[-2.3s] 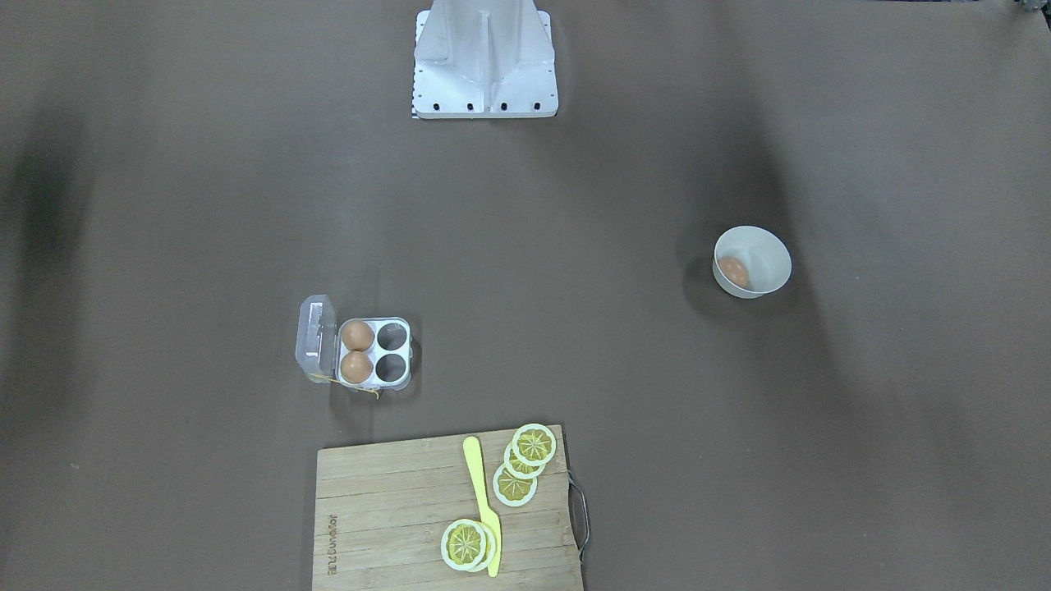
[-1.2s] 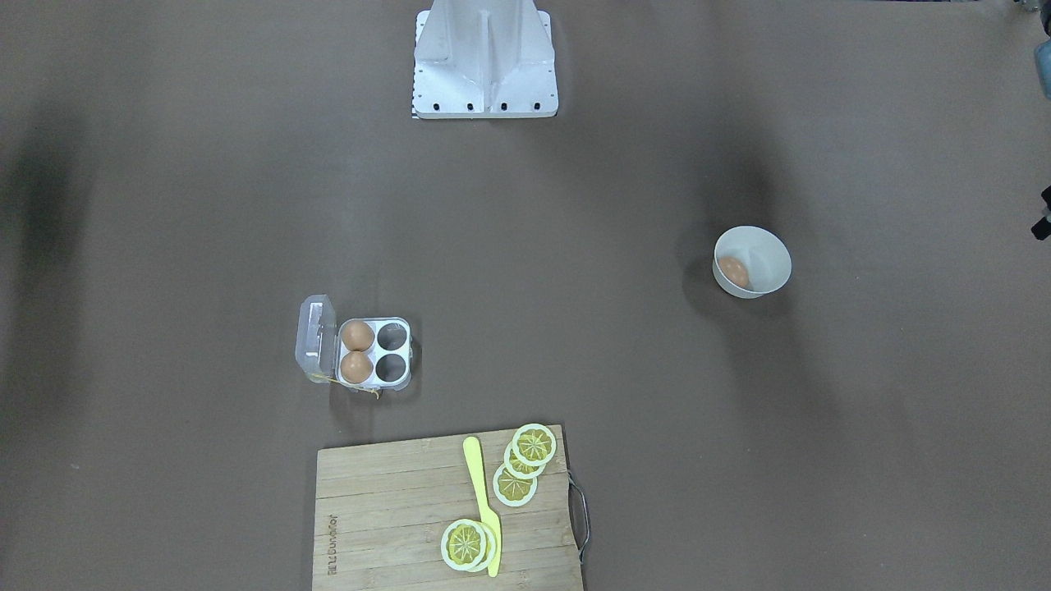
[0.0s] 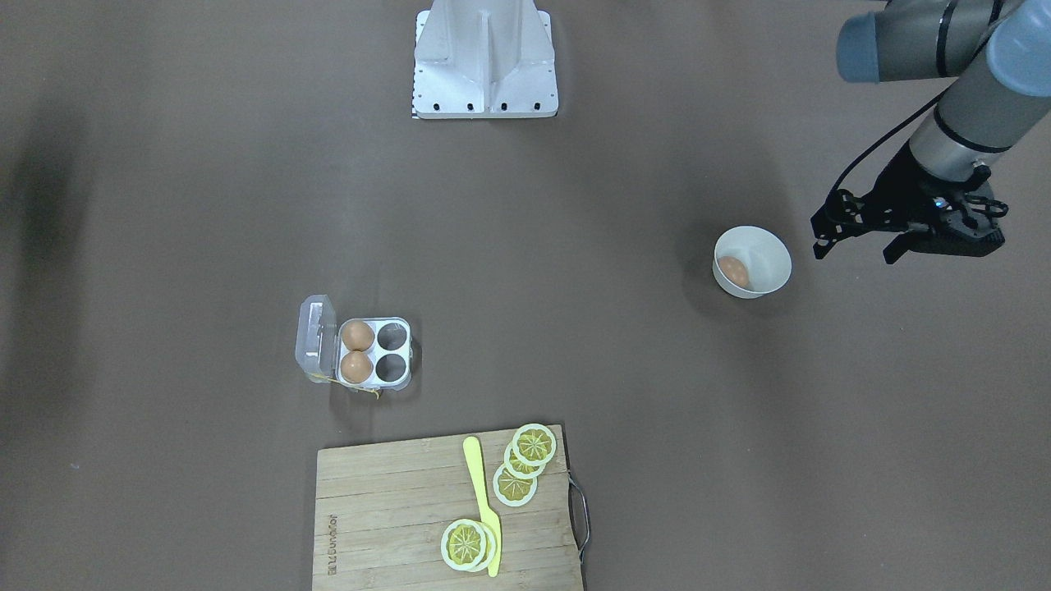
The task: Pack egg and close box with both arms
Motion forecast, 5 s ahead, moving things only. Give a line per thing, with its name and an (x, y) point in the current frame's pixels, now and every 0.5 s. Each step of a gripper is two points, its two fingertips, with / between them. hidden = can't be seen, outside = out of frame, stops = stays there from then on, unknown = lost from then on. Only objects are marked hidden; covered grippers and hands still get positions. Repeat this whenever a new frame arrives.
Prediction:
robot's left gripper: (885, 260)/(820, 255) (832, 256)/(769, 252) (804, 257)/(745, 251) (795, 278)/(739, 271) (786, 275)/(732, 269) (791, 258)/(738, 254) (798, 248)/(746, 247) (783, 253)/(732, 255) (771, 255)/(722, 258) (767, 256)/(721, 259) (763, 261)/(718, 264)

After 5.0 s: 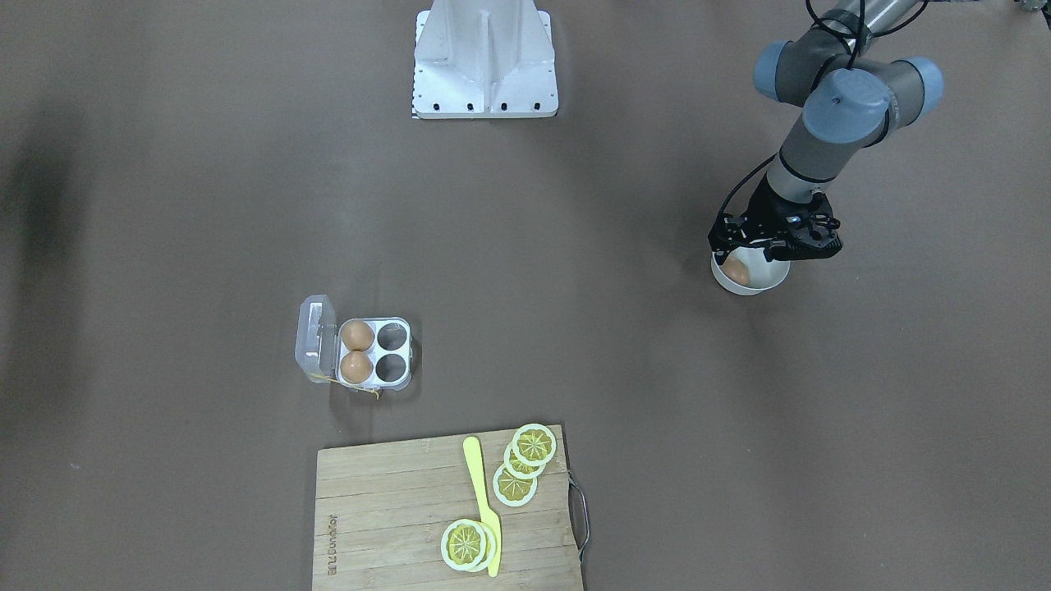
robot's left gripper: (763, 261)/(718, 263) (763, 262)/(717, 264) (765, 262)/(719, 265) (764, 262)/(719, 265) (765, 264)/(720, 267) (763, 269)/(720, 273) (756, 272)/(719, 274) (749, 273)/(723, 275) (749, 271)/(723, 272) (766, 258)/(738, 259) (746, 255)/(717, 256)

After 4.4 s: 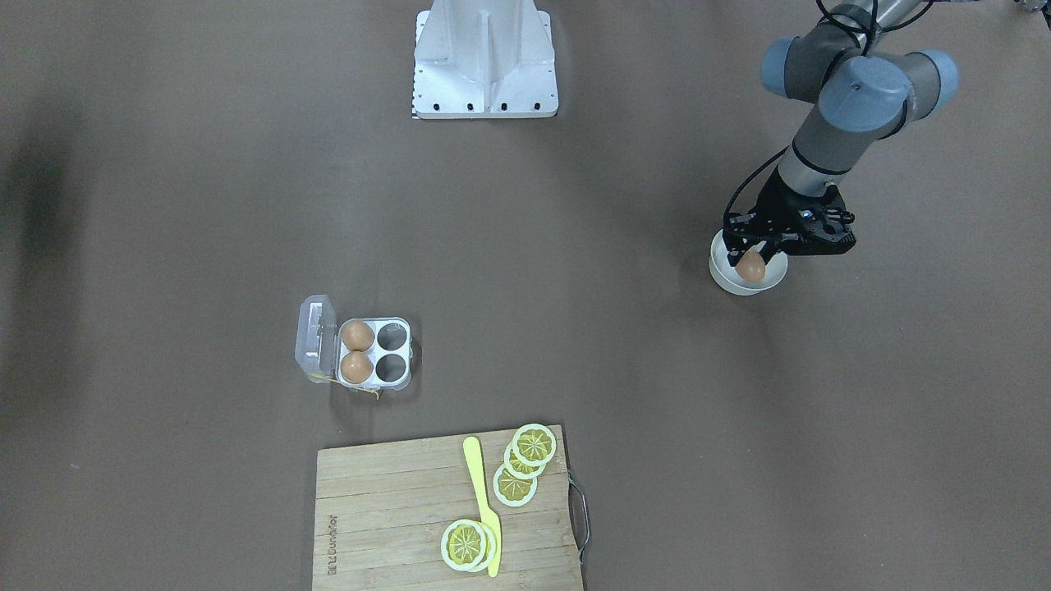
brown egg: (751, 266) (748, 258) (683, 267) (593, 286) (516, 301) (441, 317) (427, 334) (415, 338) (405, 336) (397, 335) (393, 335)
robot's left gripper: (762, 261)/(735, 262) (754, 253)/(726, 254) (693, 272)/(662, 271) (601, 286)/(569, 282) (518, 309)/(487, 303) (459, 317)/(427, 308) (442, 340)/(411, 329) (424, 340)/(394, 327) (421, 340)/(393, 326) (417, 337)/(390, 322) (409, 340)/(382, 325)

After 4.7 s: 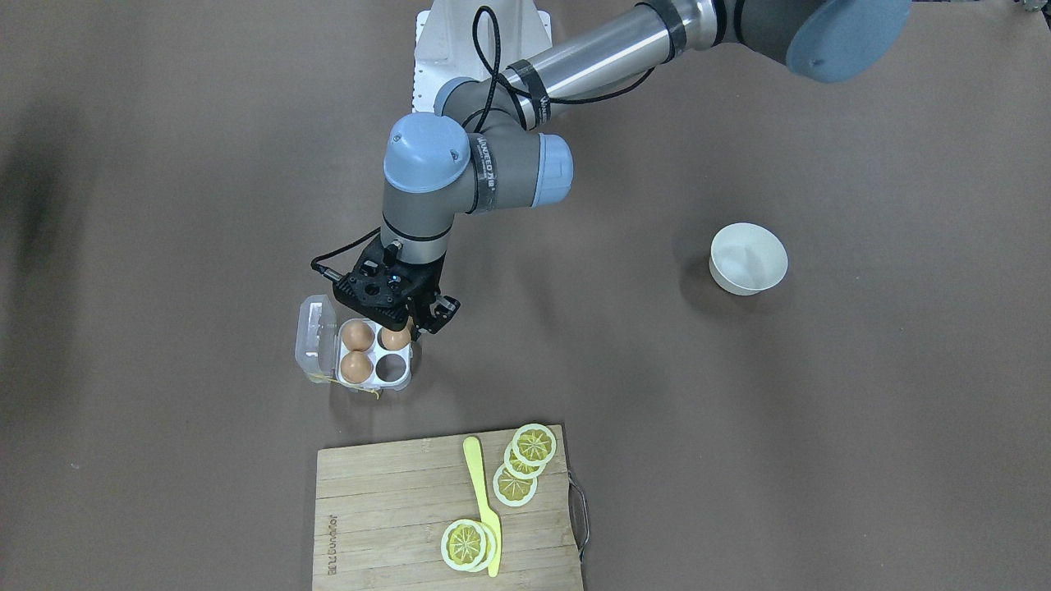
robot's left gripper: (414, 338)/(387, 323) (406, 341)/(379, 326) (407, 341)/(377, 324) (417, 340)/(364, 310) (481, 314)/(424, 285) (626, 295)/(562, 270) (793, 283)/(723, 267) (952, 273)/(882, 267) (1020, 254)/(954, 253) stops
robot's right gripper: outside outside outside outside outside outside outside outside outside outside (31, 273)/outside

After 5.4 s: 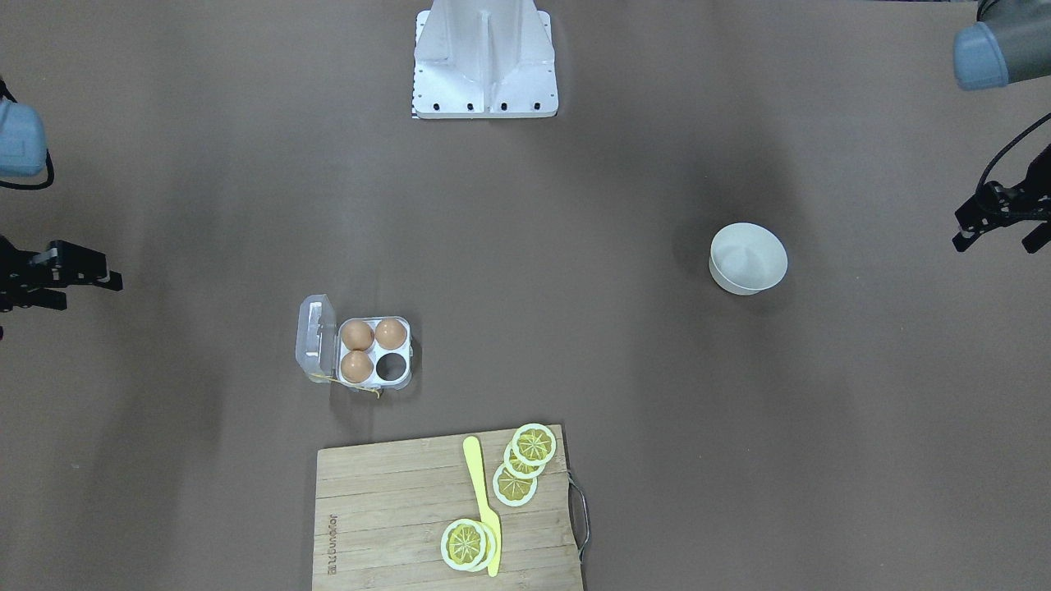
robot's left gripper: (1025, 249)/(960, 248) (1026, 246)/(960, 245) (1026, 244)/(960, 242) (1027, 241)/(961, 239) (1027, 240)/(961, 238) (1027, 237)/(961, 235) stops
robot's right gripper: (115, 285)/(61, 305) (187, 310)/(150, 323) (230, 334)/(207, 344) (268, 340)/(263, 342) (288, 339)/(288, 339) (312, 341)/(312, 341) (354, 346)/(354, 347) (334, 370)/(314, 380) (195, 391)/(126, 413) outside outside

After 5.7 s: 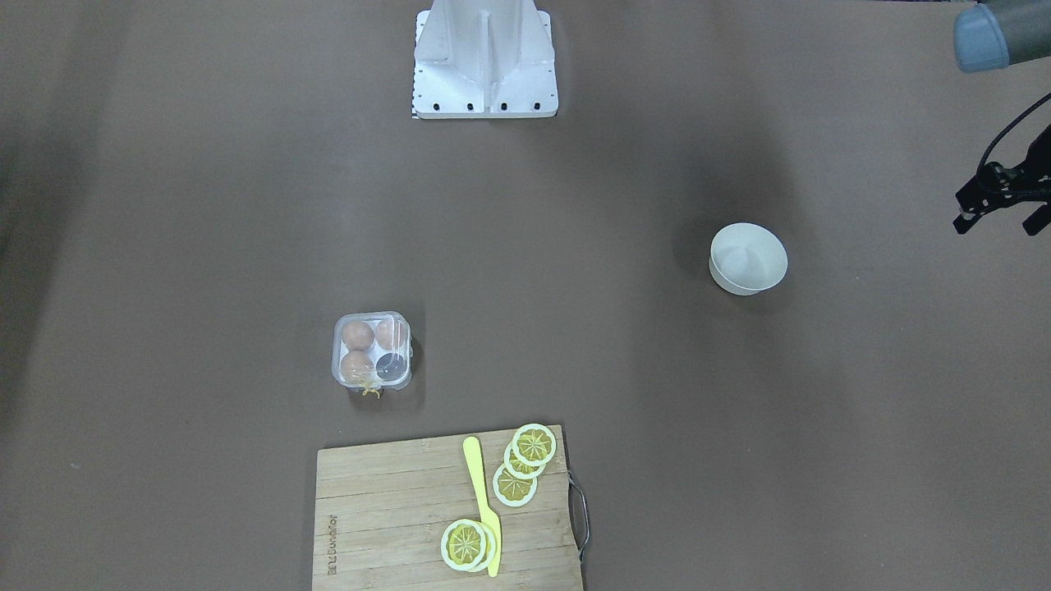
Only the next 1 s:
robot's left gripper: (1026, 235)/(961, 234) outside/(1006, 252) outside

